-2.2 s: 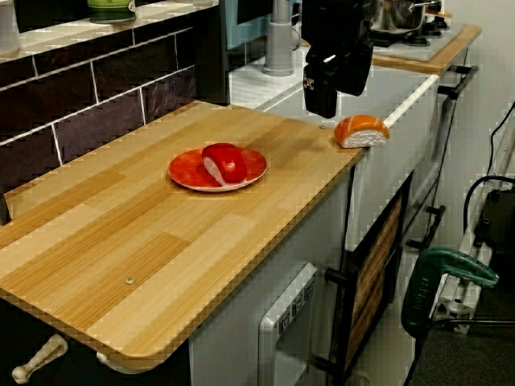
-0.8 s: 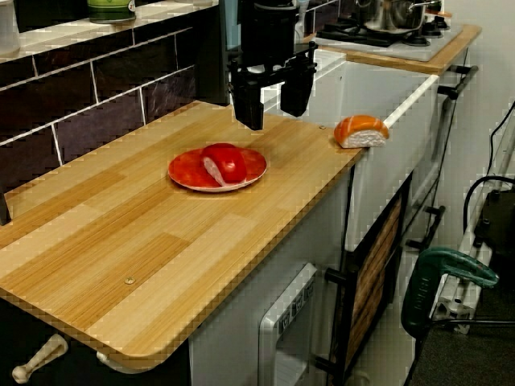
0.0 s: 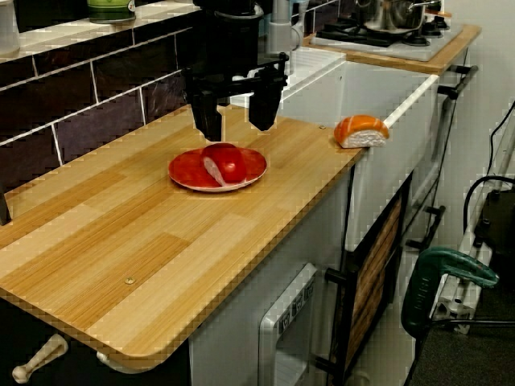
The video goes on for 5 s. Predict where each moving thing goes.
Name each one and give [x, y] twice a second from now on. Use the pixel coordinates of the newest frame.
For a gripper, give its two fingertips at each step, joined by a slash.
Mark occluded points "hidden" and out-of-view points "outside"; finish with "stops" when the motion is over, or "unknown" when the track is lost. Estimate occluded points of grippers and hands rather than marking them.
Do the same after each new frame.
red tuna sushi: [224, 164] [225, 164] [230, 162] [235, 160] [262, 135] [289, 112] [291, 119] [278, 113] [270, 112] [266, 118] [264, 125]
black robot gripper: [213, 139]/[261, 129] [212, 157]/[257, 146] [216, 163]/[257, 152] [220, 169]/[256, 158] [249, 146]/[280, 135] [278, 124]/[305, 111] [282, 129]/[307, 117] [270, 123]/[295, 110] [262, 122]/[286, 109] [262, 126]/[286, 109] [266, 128]/[289, 106]

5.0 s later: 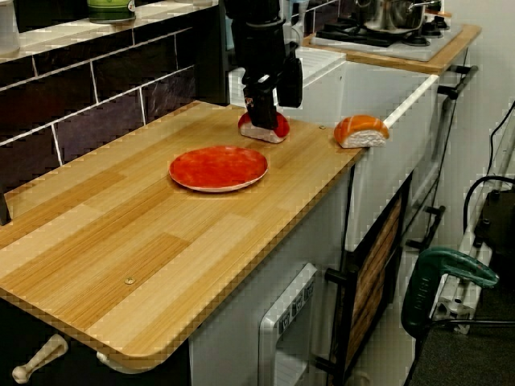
orange salmon sushi: [361, 132] [361, 132] [361, 132] [361, 132] [361, 132] [362, 132] [362, 132] [361, 132] [356, 130] [343, 129] [297, 128]
black robot gripper: [266, 128]/[289, 106] [309, 123]/[325, 100] [352, 118]/[361, 93] [362, 124]/[367, 98] [371, 129]/[373, 103] [374, 135]/[374, 111] [372, 142]/[371, 121] [369, 148]/[367, 129] [362, 146]/[361, 128] [348, 145]/[348, 126] [301, 146]/[303, 127]

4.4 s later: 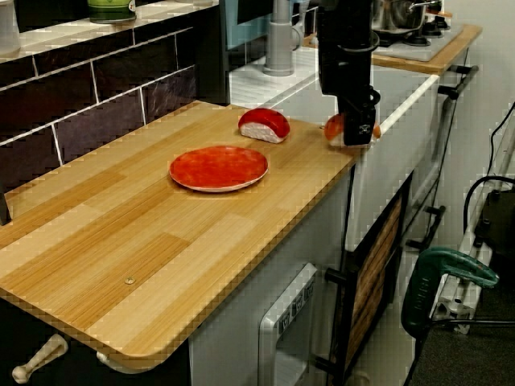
orange salmon sushi: [352, 129] [306, 128] [259, 127] [247, 139] [257, 158] [265, 172] stops
red plate: [218, 168] [218, 168] [218, 168] [226, 168] [239, 169] [250, 170] [251, 175] [252, 179] stops
black robot gripper: [357, 145]/[356, 126] [310, 146]/[312, 127] [263, 147]/[268, 128] [251, 161]/[256, 142] [261, 184]/[267, 164] [268, 201]/[275, 180] [265, 192]/[273, 172] [264, 179]/[272, 159] [270, 152]/[274, 126] [264, 139]/[273, 114] [252, 137]/[270, 114]

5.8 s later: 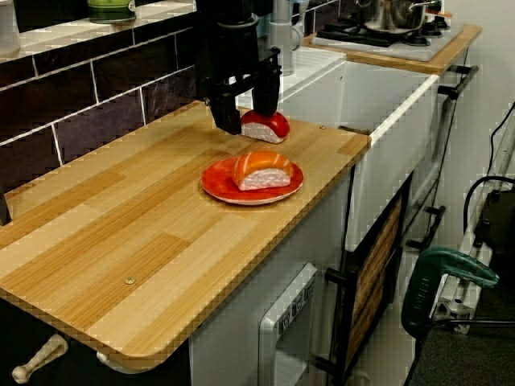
red tuna sushi: [264, 125] [264, 125] [264, 125] [264, 125] [264, 125] [264, 122] [265, 119] [265, 116] [266, 113] stops
black robot gripper: [232, 133]/[265, 115] [226, 132]/[262, 115] [224, 134]/[257, 120] [227, 140]/[247, 132] [230, 147]/[237, 145] [253, 142]/[260, 138] [276, 136]/[283, 132] [286, 135]/[293, 130] [287, 136]/[294, 131] [270, 123]/[277, 119] [253, 109]/[260, 108]

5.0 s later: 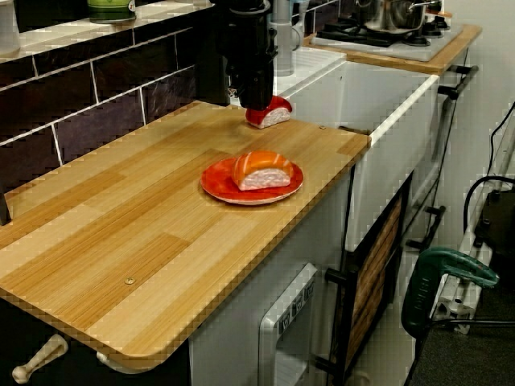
black robot gripper: [253, 109]/[260, 108] [245, 119]/[252, 117] [244, 124]/[251, 122] [254, 123]/[260, 120] [264, 122]/[269, 119] [273, 121]/[278, 118] [281, 120]/[286, 116] [290, 118]/[295, 115] [297, 122]/[306, 112] [304, 133]/[322, 107] [293, 145]/[310, 115]

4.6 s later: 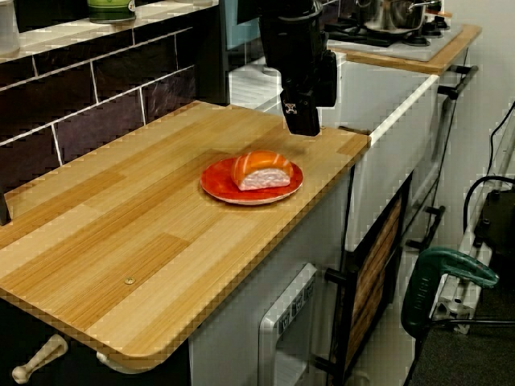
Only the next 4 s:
orange salmon sushi: [262, 170] [262, 170] [262, 170] [262, 170] [262, 168] [261, 166] [261, 164] [266, 130] [272, 96]
black robot gripper: [306, 135]/[325, 106] [290, 148]/[306, 118] [277, 160]/[290, 129] [270, 170]/[278, 140] [266, 172]/[274, 146] [263, 174]/[270, 151] [260, 176]/[266, 157] [265, 142]/[274, 124] [270, 108]/[282, 92]

